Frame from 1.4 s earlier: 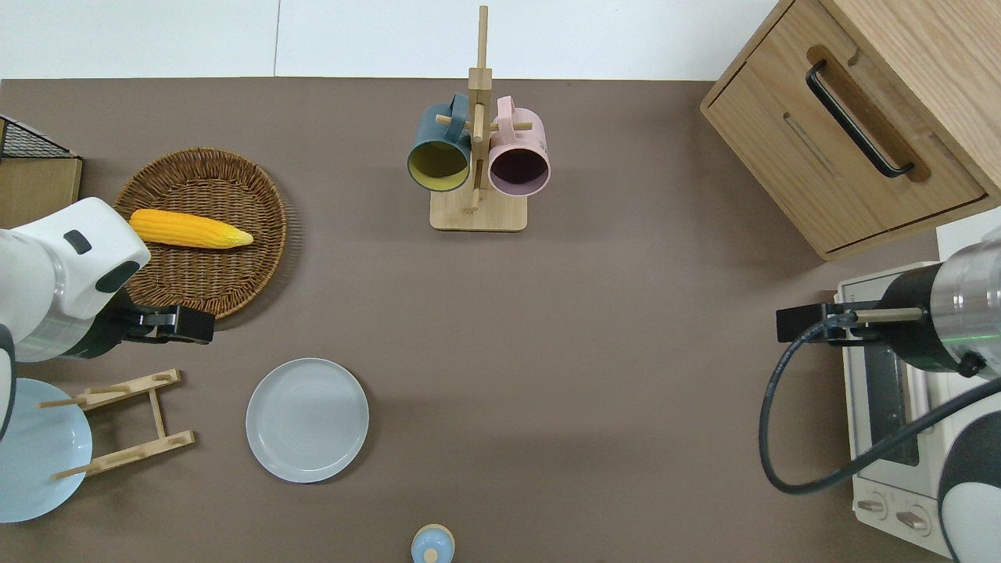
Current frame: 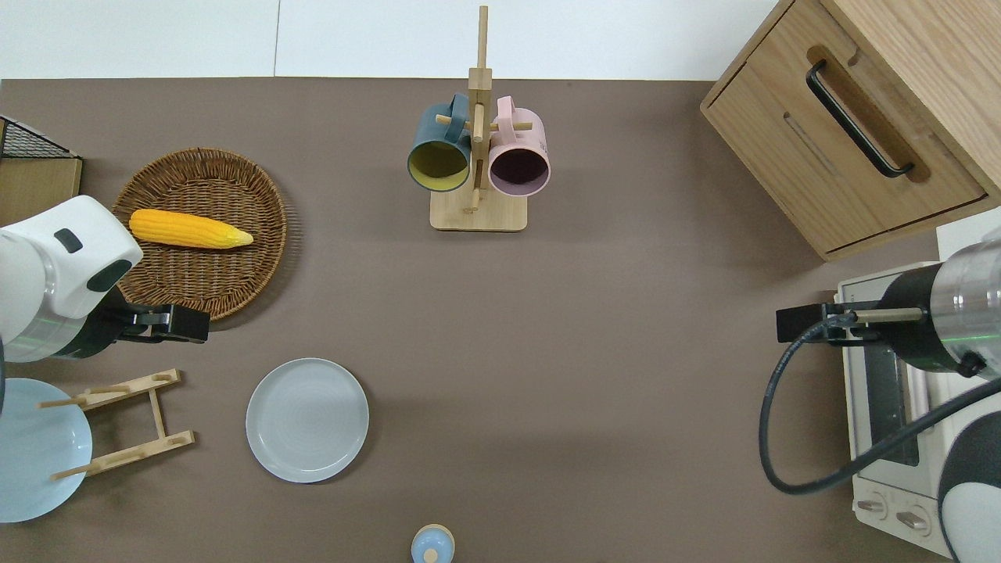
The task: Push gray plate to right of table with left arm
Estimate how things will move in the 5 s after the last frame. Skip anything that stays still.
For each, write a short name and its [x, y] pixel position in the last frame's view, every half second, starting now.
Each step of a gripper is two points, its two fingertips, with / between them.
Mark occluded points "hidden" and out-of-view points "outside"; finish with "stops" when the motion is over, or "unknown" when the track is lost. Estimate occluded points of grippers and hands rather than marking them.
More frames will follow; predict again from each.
gray plate: [308, 419] [308, 419] [308, 419] [308, 419] [308, 419] [309, 419] [324, 417] [338, 414] [373, 414] [436, 416] [502, 418]
robot's left gripper: [201, 335]/[119, 335] [224, 359]/[151, 362] [239, 378]/[175, 384] [252, 406]/[197, 415] [261, 432]/[221, 441] [261, 435]/[240, 441] [257, 436]/[255, 436] [276, 434]/[275, 434] [312, 435]/[311, 435] [372, 437]/[371, 437] [450, 440]/[449, 440]

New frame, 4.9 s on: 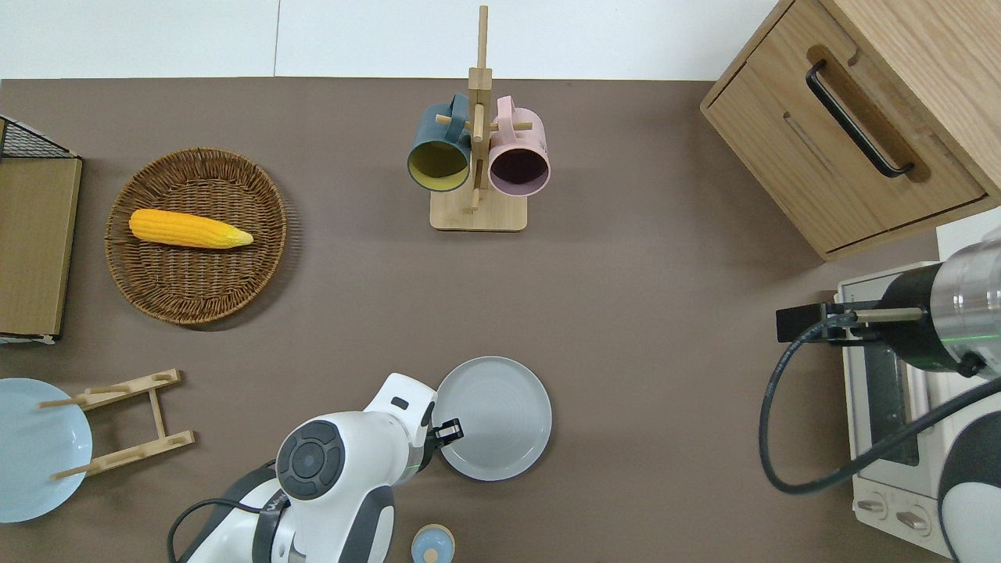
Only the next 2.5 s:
gray plate: [491, 418] [561, 412] [601, 407] stops
robot's left gripper: [441, 439]/[439, 440] [510, 436]/[509, 437] [552, 434]/[549, 435] [565, 420]/[520, 445] [439, 382]/[377, 407] [278, 344]/[205, 356]

